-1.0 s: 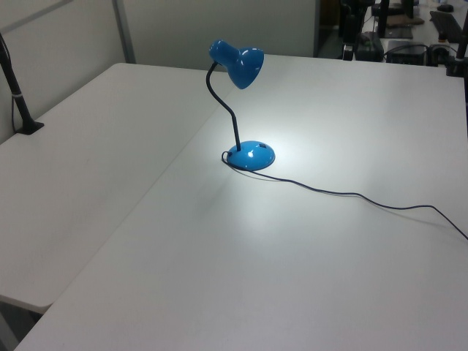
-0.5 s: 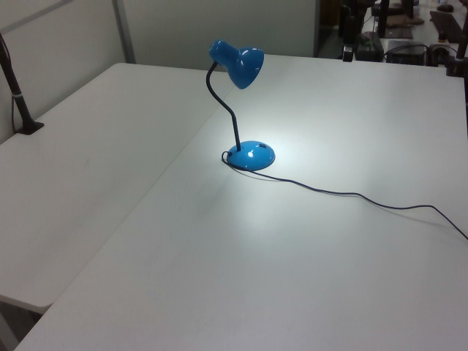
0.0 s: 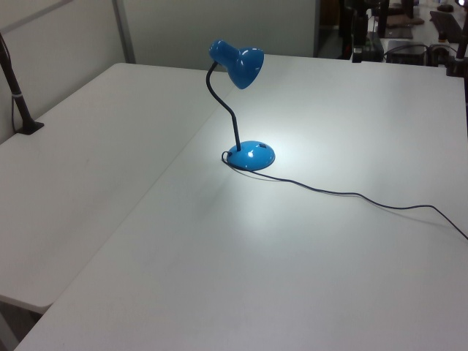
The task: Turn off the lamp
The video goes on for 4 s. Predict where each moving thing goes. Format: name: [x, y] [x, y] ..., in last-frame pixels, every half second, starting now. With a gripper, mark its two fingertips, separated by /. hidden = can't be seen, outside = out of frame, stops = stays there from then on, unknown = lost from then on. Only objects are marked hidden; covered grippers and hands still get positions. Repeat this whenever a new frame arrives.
gripper: [357, 51]/[357, 62] [324, 74]/[327, 87] [291, 110]/[290, 114] [273, 133]/[273, 133] [266, 144]/[266, 144] [265, 145]/[265, 145] [264, 147]/[264, 147] [280, 152]/[280, 153] [323, 110]/[320, 118]

